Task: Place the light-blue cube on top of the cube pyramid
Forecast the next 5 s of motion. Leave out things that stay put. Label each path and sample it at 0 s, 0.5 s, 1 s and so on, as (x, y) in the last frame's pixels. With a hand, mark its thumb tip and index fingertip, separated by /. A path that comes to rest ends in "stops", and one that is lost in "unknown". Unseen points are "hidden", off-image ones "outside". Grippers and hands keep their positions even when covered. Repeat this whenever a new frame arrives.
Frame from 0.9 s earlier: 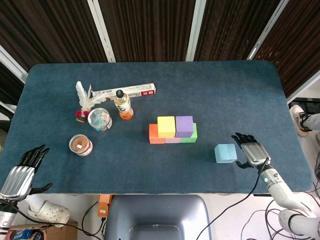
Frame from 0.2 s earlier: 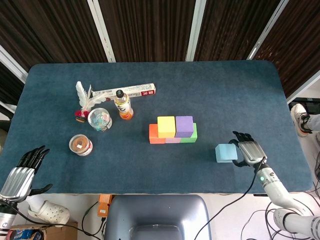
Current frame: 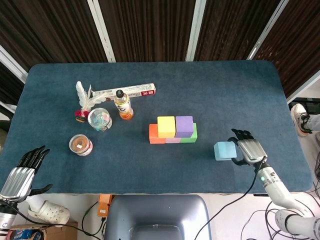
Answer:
light-blue cube: (225, 151) (213, 128) (186, 114) (185, 118) (183, 120) (182, 119) (183, 119) (183, 119) (181, 119) stops
left robot hand: (52, 185)/(50, 149) (51, 181)/(47, 145) stops
right robot hand: (232, 158)/(228, 140) (222, 137)/(217, 116) (193, 121)/(188, 101) (192, 124)/(188, 105) (190, 126)/(186, 107) (188, 126)/(183, 106) (188, 127)/(182, 105) (186, 126)/(181, 106) (185, 126)/(180, 106) stops

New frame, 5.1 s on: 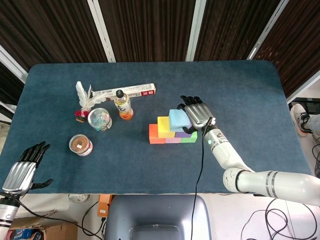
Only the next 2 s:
left robot hand: (53, 180)/(50, 145) (53, 180)/(50, 145) (53, 180)/(49, 145) (54, 181)/(52, 147) (57, 182)/(55, 149)
right robot hand: (183, 127)/(178, 108) (183, 128)/(176, 103) (206, 137)/(201, 108) (252, 156)/(253, 127) (274, 169)/(282, 141)

